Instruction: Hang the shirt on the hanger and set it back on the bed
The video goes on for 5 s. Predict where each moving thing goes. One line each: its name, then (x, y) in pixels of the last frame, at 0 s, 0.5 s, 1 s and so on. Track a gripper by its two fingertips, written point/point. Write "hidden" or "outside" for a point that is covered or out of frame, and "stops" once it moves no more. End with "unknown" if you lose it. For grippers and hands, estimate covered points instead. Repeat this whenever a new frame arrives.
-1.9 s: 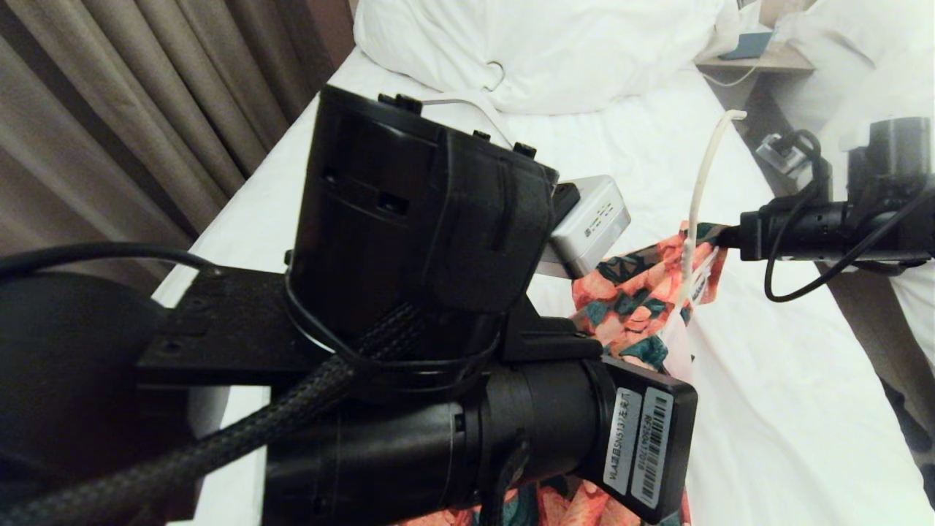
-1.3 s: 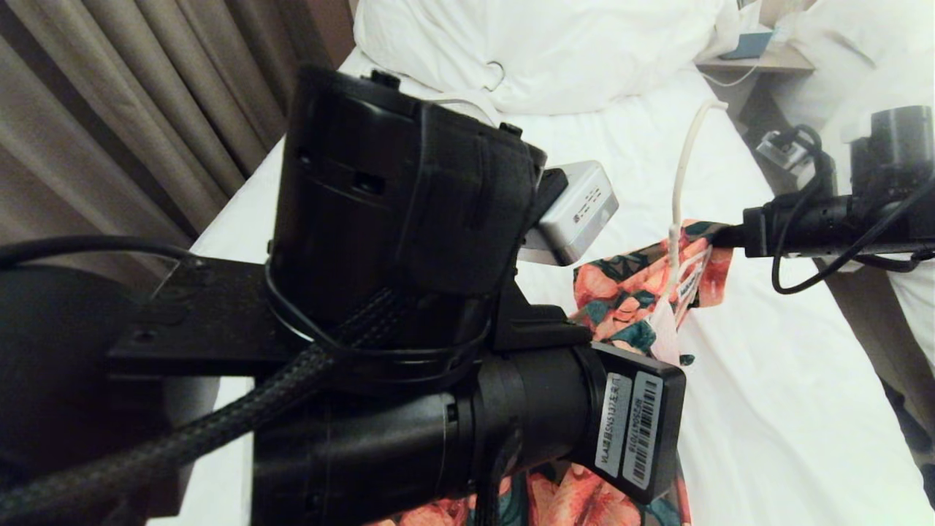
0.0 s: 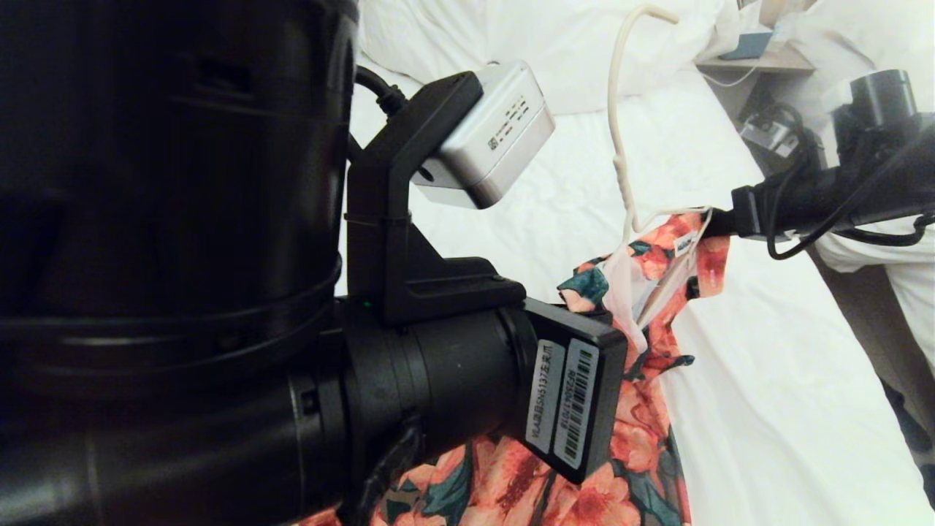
orange floral shirt: (589, 412) (591, 414) (593, 413) (595, 410) (596, 409) (598, 407) (600, 406) (603, 404) (611, 400) (616, 396) (618, 391)
cream plastic hanger: (636, 213) (649, 231) (654, 235) (654, 235) (655, 239) (657, 244) (660, 250) (665, 252) (678, 242) (697, 230) (707, 211)
robot's left gripper: (597, 317)/(602, 320) (603, 344)/(608, 347) (602, 345)/(608, 347) (602, 345)/(607, 347) (605, 350)/(610, 352) (607, 352)/(612, 355) (609, 347)/(614, 350) (620, 333)/(626, 336) (634, 321)/(640, 323) (679, 301)/(685, 303) (682, 287)/(688, 289)
robot's right gripper: (677, 229)/(678, 229) (682, 236)/(684, 236) (691, 244)/(692, 244) (690, 247)/(691, 247) (688, 247)/(689, 248) (677, 247)/(678, 248) (669, 260)/(670, 260) (674, 267)/(675, 268) (682, 261)/(683, 262) (689, 259)/(690, 259) (695, 260)/(697, 261)

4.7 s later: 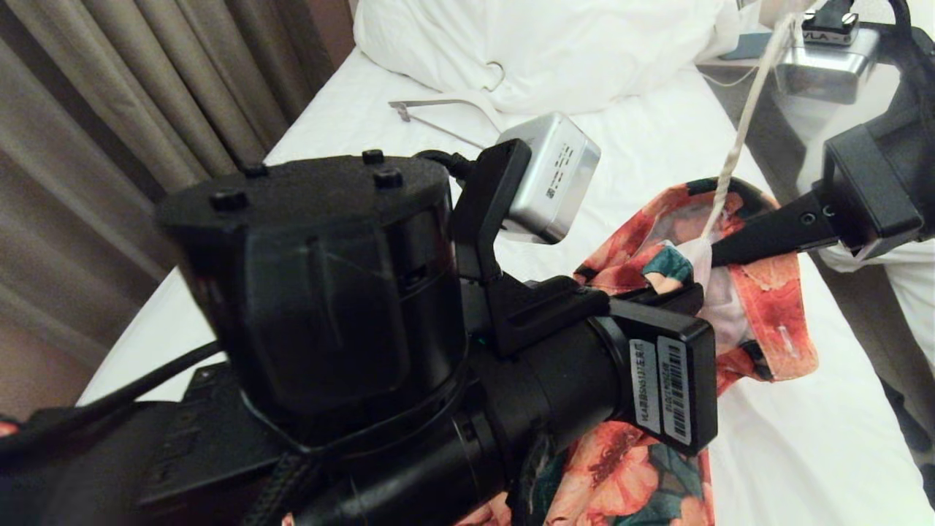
orange floral shirt: (618, 394) (618, 388) (618, 381) (622, 374) (632, 367) (636, 363) (640, 357) stops
cream plastic hanger: (707, 224) (707, 201) (706, 178) (718, 159) (758, 147) (768, 143) (768, 132) (768, 128) (768, 125) (767, 121) (765, 115)
robot's left gripper: (686, 292)/(692, 293) (678, 284)/(684, 285) (675, 242)/(681, 242) (694, 240)/(700, 241) (721, 249)/(728, 250) (731, 256)/(738, 257) (729, 244)/(736, 246) (727, 242)/(734, 243) (728, 240)/(735, 241) stops
robot's right gripper: (692, 261)/(693, 261) (692, 259)/(704, 264) (695, 270)/(723, 276) (718, 257)/(760, 260) (727, 245)/(783, 243) (749, 235)/(811, 230) (798, 246)/(864, 236) (829, 238)/(895, 229) (837, 205)/(920, 186) (810, 184)/(901, 154) (770, 184)/(853, 156)

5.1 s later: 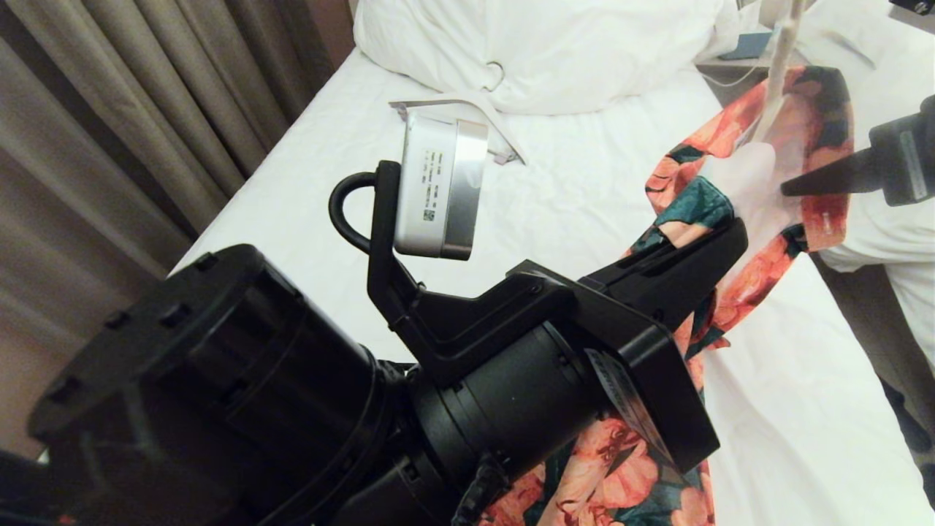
orange floral shirt: (638, 351) (641, 349) (644, 345) (646, 340) (643, 331) (633, 313) (622, 305) (611, 302) (602, 300) (606, 303) (610, 307)
cream plastic hanger: (765, 114) (765, 113) (765, 113) (761, 118) (748, 111) (722, 50) (705, 20) (701, 22) (696, 24) (709, 36) (718, 50)
robot's left gripper: (727, 233)/(734, 234) (727, 232)/(734, 233) (727, 231)/(734, 232) (728, 235)/(735, 236) (728, 224)/(735, 225) (669, 96)/(676, 94) (635, 27)/(642, 23) (633, 25)/(640, 21) (635, 30)/(642, 26) (654, 66)/(660, 63) (666, 93)/(673, 91)
robot's right gripper: (777, 182)/(842, 160) (813, 165)/(815, 165) (814, 151)/(815, 150) (799, 140)/(800, 139) (776, 174)/(777, 174) (805, 140)/(805, 140) (790, 204)/(790, 204) (802, 196)/(808, 193) (892, 127)/(882, 141) outside outside

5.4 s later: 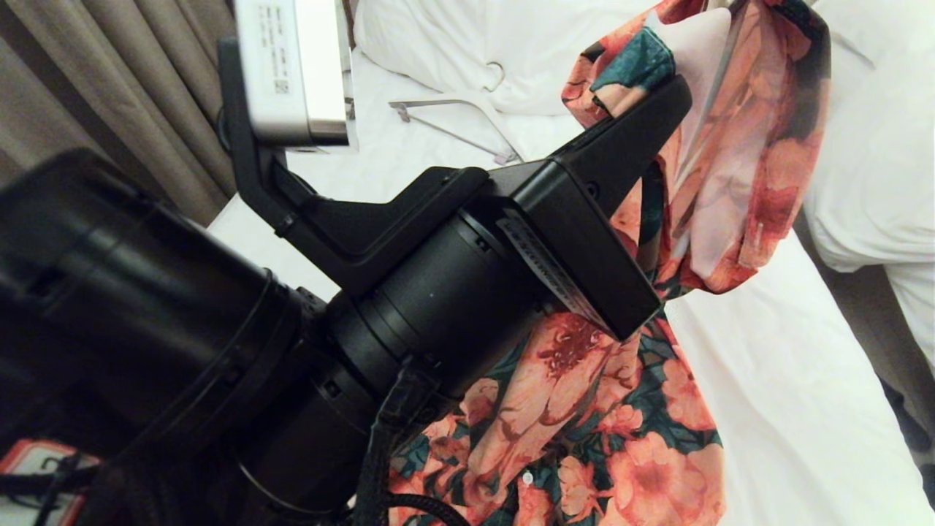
cream plastic hanger: (725, 61) (726, 62) (725, 66) (725, 80) (726, 89) (729, 93) (733, 96) (740, 96) (755, 96) (766, 98) (768, 90)
robot's left gripper: (672, 100)/(678, 99) (674, 103)/(680, 101) (673, 102)/(680, 100) (668, 108)/(674, 106) (669, 120)/(675, 119) (652, 108)/(659, 107) (603, 109)/(717, 75) (521, 34)/outside (436, 36)/outside outside outside

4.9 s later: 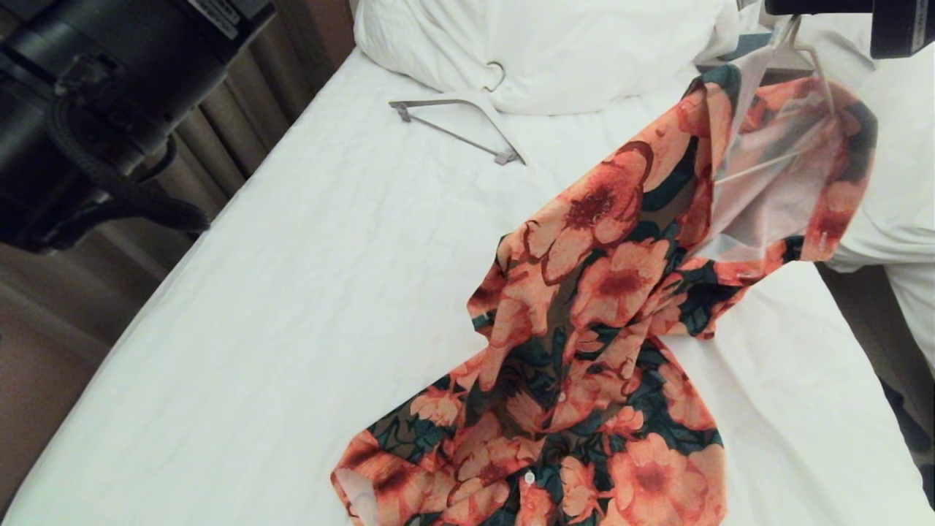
orange floral shirt: (625, 324) (620, 305) (630, 285) (647, 246) (646, 229) (646, 213) (650, 205) (659, 216) stops
cream plastic hanger: (768, 99) (772, 76) (787, 65) (801, 31) (786, 27) (775, 25) (780, 35) (781, 56) (773, 67) stops
robot's left gripper: outside outside outside outside outside outside outside (429, 132)/(430, 132) (452, 154)/(482, 159) (451, 151)/(513, 164) (458, 164)/(526, 193)

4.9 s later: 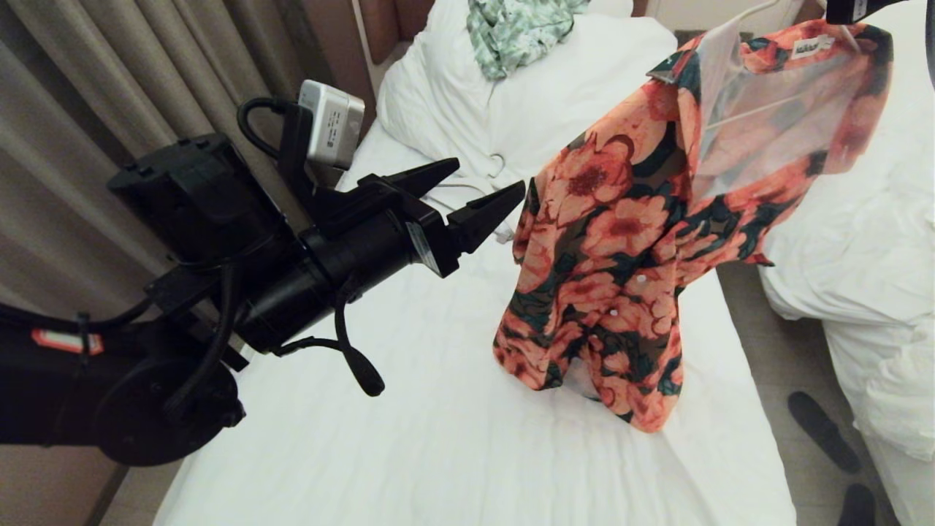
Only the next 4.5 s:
orange floral shirt: (656, 218) (641, 223) (631, 227) (631, 224) (622, 216) (621, 206) (618, 199) (666, 212) (656, 199) (605, 172)
cream plastic hanger: (771, 61) (756, 64) (745, 67) (748, 64) (741, 62) (739, 57) (742, 53) (742, 70) (731, 34) (680, 9)
robot's left gripper: (456, 163)/(524, 191) (476, 171)/(550, 212) (493, 179)/(570, 218) (524, 196)/(544, 205) (514, 185)/(515, 185) (480, 165)/(481, 166) (475, 164)/(476, 165) (455, 150)/(490, 163) (369, 100)/(433, 120) (329, 59)/(330, 59)

